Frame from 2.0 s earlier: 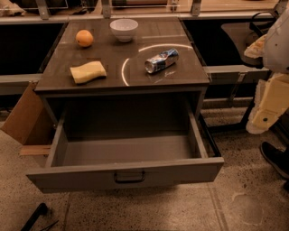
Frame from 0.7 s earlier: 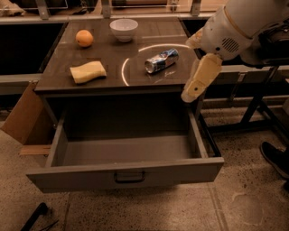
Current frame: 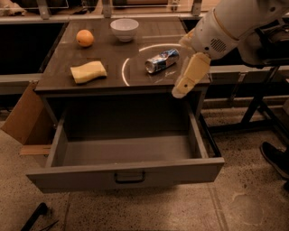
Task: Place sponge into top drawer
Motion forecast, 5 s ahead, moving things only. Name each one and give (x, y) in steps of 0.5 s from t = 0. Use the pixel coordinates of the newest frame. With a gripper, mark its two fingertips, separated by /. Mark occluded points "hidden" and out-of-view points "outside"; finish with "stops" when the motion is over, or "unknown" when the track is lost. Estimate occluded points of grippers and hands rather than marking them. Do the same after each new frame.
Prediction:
robot gripper: (177, 95)/(180, 42) (161, 89)/(168, 40) (145, 84)/(156, 39) (131, 79)/(144, 38) (119, 75)/(133, 37) (104, 77)/(120, 42) (91, 80)/(107, 47) (90, 82)/(106, 49) (90, 82)/(102, 53) (90, 80)/(98, 59) (89, 79)/(94, 65)

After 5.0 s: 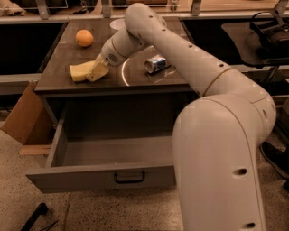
yellow sponge: (87, 71) (89, 70) (90, 74) (92, 80) (95, 93) (99, 112) (104, 126) (106, 128) (107, 128) (110, 128) (113, 126)
robot gripper: (89, 79)/(94, 65) (92, 79)/(96, 64) (94, 83)/(98, 67) (97, 89)/(100, 73) (101, 102)/(104, 86) (104, 120)/(107, 105) (107, 133)/(111, 118) (108, 135)/(112, 121) (109, 136)/(112, 121) (112, 136)/(116, 121) (115, 134)/(119, 120)

